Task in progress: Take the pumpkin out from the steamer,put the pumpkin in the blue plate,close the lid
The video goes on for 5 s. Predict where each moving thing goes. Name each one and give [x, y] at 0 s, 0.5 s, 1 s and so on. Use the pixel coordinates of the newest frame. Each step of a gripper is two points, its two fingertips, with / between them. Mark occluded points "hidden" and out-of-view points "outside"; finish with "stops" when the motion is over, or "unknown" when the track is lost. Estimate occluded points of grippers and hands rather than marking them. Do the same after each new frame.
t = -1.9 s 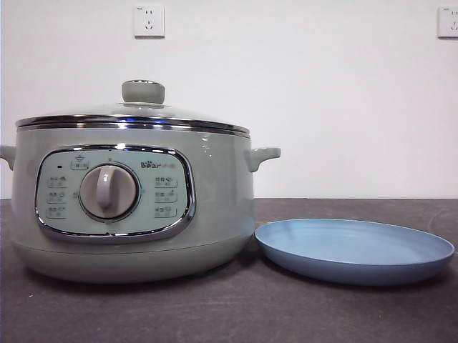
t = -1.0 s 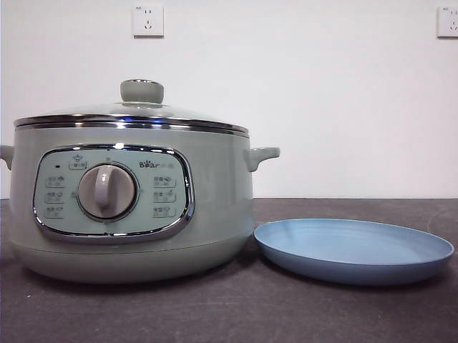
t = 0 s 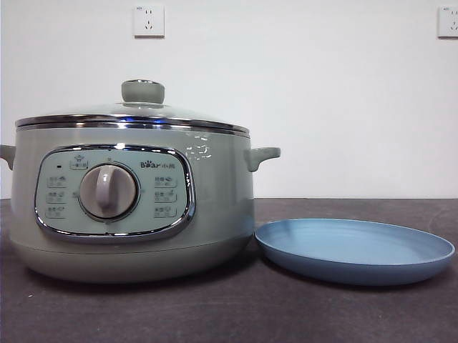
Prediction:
glass lid with knob: [133, 114] [133, 114] [133, 114] [133, 114] [133, 114] [133, 114] [130, 104] [111, 55] [69, 21] [9, 4] [7, 6]
left gripper: outside outside [65, 14]/[89, 0] [114, 65]/[152, 41] [123, 103]/[170, 95] [133, 99]/[170, 96] [130, 86]/[167, 83] [117, 39]/[155, 36] outside outside outside
right gripper: outside outside outside outside outside outside outside [398, 4]/[421, 22] [257, 22]/[303, 60] [133, 69]/[200, 98] [111, 164]/[177, 172]

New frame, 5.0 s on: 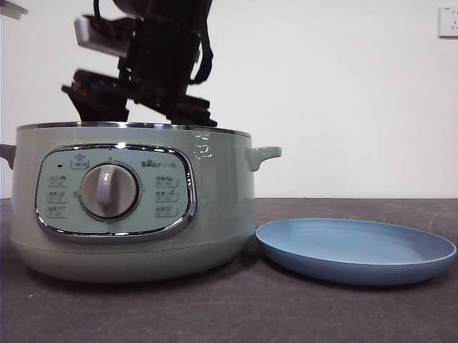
glass lid with knob: [7, 6] [8, 4] [28, 1] hidden hidden [68, 1] [97, 35] [127, 99] [132, 106] [133, 106] [134, 114]
small orange pumpkin: hidden [201, 104] [313, 93] [362, 168] [354, 232] stops
left gripper: outside outside outside outside outside outside [100, 11]/[135, 10] [130, 80]/[165, 79] [134, 89]/[170, 87] [135, 89]/[172, 88] [132, 98]/[171, 97]
right gripper: [109, 166]/[175, 174] [152, 118]/[211, 116] [276, 95]/[338, 80] [324, 170]/[386, 153] [315, 220]/[378, 212] [314, 171]/[385, 173] [349, 48]/[423, 61] [366, 26]/[443, 38] stops

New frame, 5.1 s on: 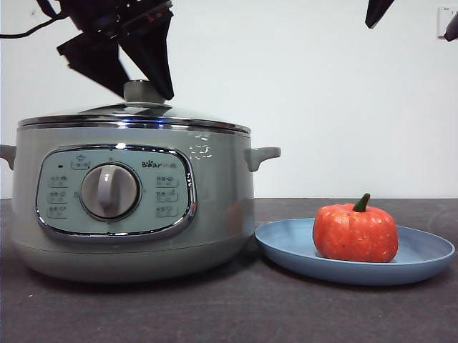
left gripper: [132, 99]/[171, 99] [97, 53]/[141, 36] [31, 16]/[54, 0] [1, 31]/[7, 0] [1, 31]/[7, 0] outside outside outside outside outside outside
right gripper: [370, 27]/[447, 39] [371, 27]/[443, 38] [389, 0]/[413, 16] [429, 0]/[432, 50] [430, 0]/[432, 52] [436, 0]/[433, 57] [449, 0]/[436, 66] [453, 0]/[438, 69] [457, 3]/[440, 73] [457, 7]/[442, 77] outside

